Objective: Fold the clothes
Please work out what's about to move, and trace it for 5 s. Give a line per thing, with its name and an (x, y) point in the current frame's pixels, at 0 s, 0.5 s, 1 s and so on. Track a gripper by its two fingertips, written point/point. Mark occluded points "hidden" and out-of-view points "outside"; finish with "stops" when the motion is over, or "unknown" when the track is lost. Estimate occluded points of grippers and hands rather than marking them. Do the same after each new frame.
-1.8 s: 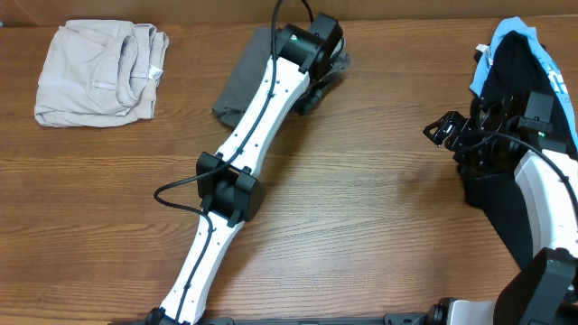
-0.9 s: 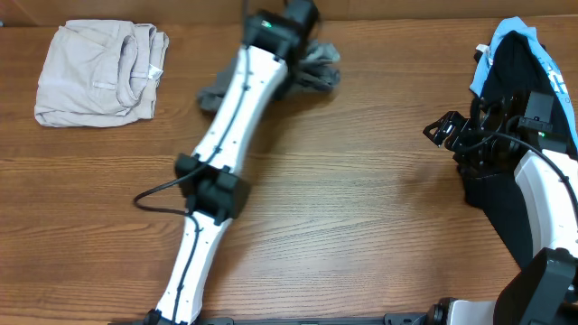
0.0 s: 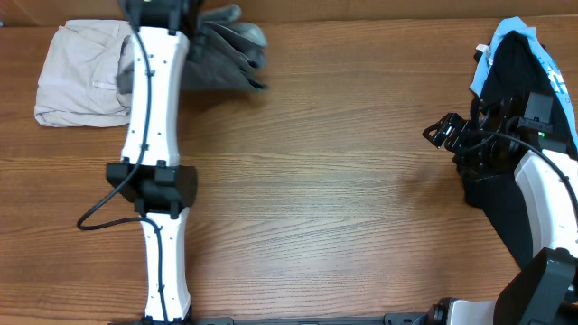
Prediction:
folded grey shorts: (195, 56) hidden hidden (77, 2) (79, 45) (63, 1) (50, 14) (83, 54) (88, 59) (93, 63) (93, 63)
robot's left gripper: (167, 46)/(169, 47) outside (30, 12)/(32, 11) outside (48, 32)/(50, 31) outside outside (99, 67)/(102, 66) (138, 83)/(178, 76) (167, 10)/(213, 9) (186, 12)/(230, 13)
robot's right gripper: (424, 134)/(453, 157) (423, 135)/(452, 158) (422, 135)/(451, 158) (422, 135)/(451, 158) (422, 135)/(451, 158) (422, 134)/(450, 158) (422, 133)/(450, 157) (422, 133)/(450, 156) (421, 133)/(449, 156) (443, 105)/(479, 124) (454, 132)/(497, 145)

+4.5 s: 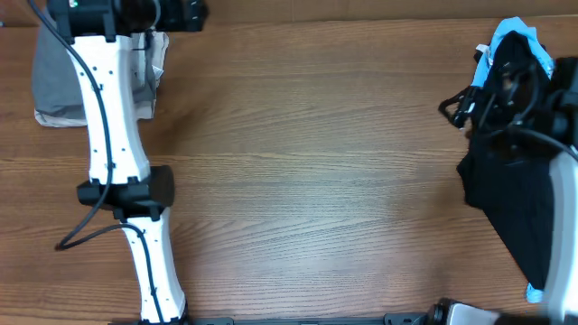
robot's left gripper: (167, 10)/(213, 9) (186, 12)/(230, 13) (186, 12)/(230, 13) (186, 12)/(231, 13) (186, 12)/(231, 13) (186, 12)/(230, 13) (186, 12)/(231, 13) (186, 12)/(231, 13) (231, 8)/(281, 23) (194, 65)/(250, 84) (166, 172)/(215, 177)
robot's right gripper: (443, 105)/(479, 124) (454, 132)/(497, 145) (456, 119)/(503, 129) (426, 143)/(476, 136) (423, 174)/(466, 175) (424, 180)/(465, 184) stops

